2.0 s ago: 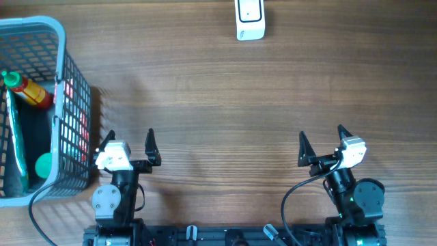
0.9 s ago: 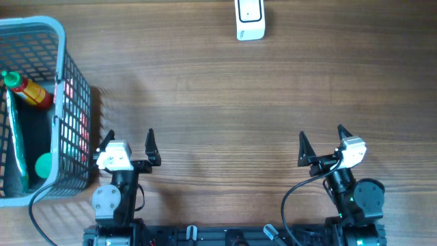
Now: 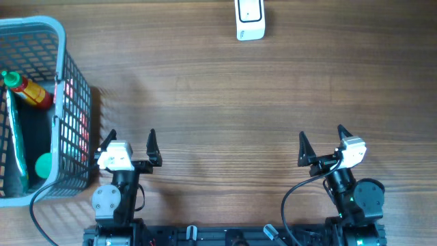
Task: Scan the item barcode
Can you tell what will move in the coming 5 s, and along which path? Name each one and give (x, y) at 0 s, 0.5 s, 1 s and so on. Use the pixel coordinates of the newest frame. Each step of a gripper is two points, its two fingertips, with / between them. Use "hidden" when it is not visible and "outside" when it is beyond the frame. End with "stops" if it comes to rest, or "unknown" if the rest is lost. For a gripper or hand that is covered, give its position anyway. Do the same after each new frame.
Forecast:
green 3M gloves pack: (25, 140) (25, 140) (25, 140) (25, 140) hidden (25, 140) (25, 140) (25, 140) (25, 139) (14, 133) (85, 100)
robot's left gripper: (115, 130)/(151, 130) (115, 130)/(152, 130) (110, 119)/(150, 124) (59, 77)/(109, 71) (6, 54)/(66, 43) outside outside/(11, 114) (4, 145)/(36, 121) (32, 136)/(32, 135) outside (20, 37)/(20, 37)

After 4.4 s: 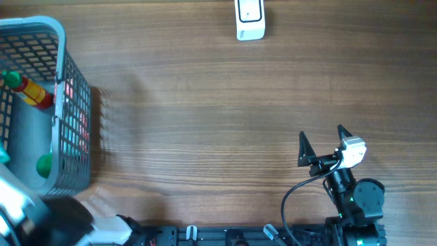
green 3M gloves pack: (0, 140) (71, 107) (142, 73) (189, 63) (199, 87) (210, 111) (212, 116) stops
red sauce bottle with green cap: (29, 91) (29, 91) (29, 91) (29, 91) (29, 91) (29, 91) (29, 91) (29, 91) (29, 90) (29, 90) (19, 81)
robot's left gripper: outside outside (138, 38)/(138, 38) (201, 81)/(201, 81) (222, 117)/(223, 116) (181, 84)/(212, 71) (31, 57)/(69, 29) outside outside/(10, 66) (8, 96)/(24, 73) outside/(8, 70)

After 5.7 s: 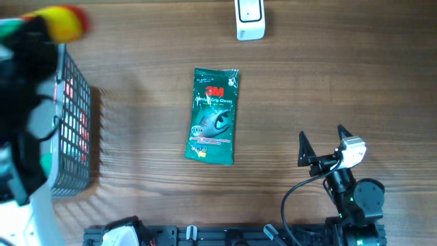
red sauce bottle with green cap: (42, 27) (195, 46) (250, 88) stops
robot's left gripper: (33, 29)/(48, 17) (187, 38)/(201, 34) (245, 75)/(258, 78) (248, 75)/(262, 83) (241, 66)/(269, 83) outside outside/(13, 69) outside (31, 176)/(12, 142) (50, 182)/(34, 153) (64, 183)/(47, 156)

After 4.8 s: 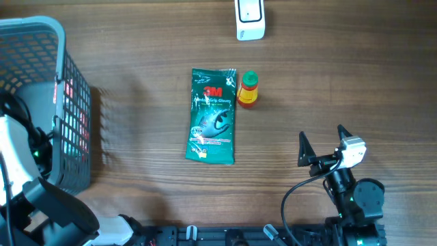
jar with green lid: hidden hidden hidden (4, 120) (101, 55) (188, 68) (237, 103) (251, 113) stops
robot's left gripper: (61, 183)/(44, 155) (65, 184)/(49, 157) (71, 186)/(59, 167) outside (54, 56)/(49, 21) (199, 73)/(222, 62) (219, 97)/(243, 96) (241, 106)/(265, 107) (237, 107)/(261, 107) (172, 70)/(212, 63) (7, 131)/(13, 81)

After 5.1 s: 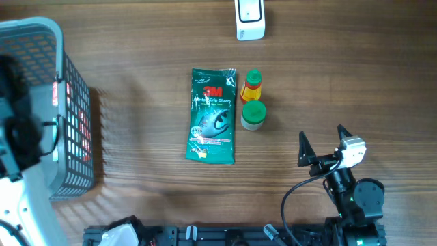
pale teal wipes packet: (66, 139) (66, 139) (66, 139) (66, 139) (65, 138) (35, 127) (68, 88) (156, 38) (178, 119) (171, 131) hidden
robot's left gripper: (6, 148)/outside (34, 141)/(14, 106) (62, 136)/(37, 115) (79, 141)/(54, 129) (76, 140)/(61, 133) (48, 134)/(33, 127) (28, 92)/(7, 73) (152, 47)/(154, 26) (160, 93)/(175, 80) (162, 104)/(176, 96) (151, 136)/(178, 119)

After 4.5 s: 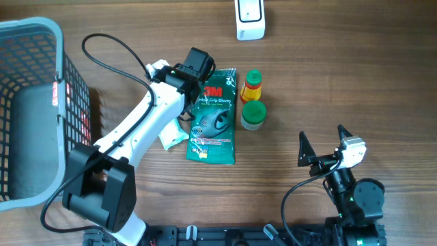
pale teal wipes packet: (171, 131) hidden hidden hidden (232, 118) stops
small red and white packet: (61, 94) (61, 94) (61, 94) (61, 94) (61, 94) (61, 94) hidden (61, 94) (61, 94) (60, 91) (43, 76)
robot's left gripper: (162, 104)/(176, 96) (151, 136)/(178, 119) (166, 137)/(181, 127) (171, 122)/(183, 115) (221, 112)/(238, 107) (194, 95)/(226, 86) (57, 65)/(81, 29) (18, 105)/(15, 69) (52, 104)/(49, 78) (65, 101)/(64, 93) (51, 89)/(51, 89)

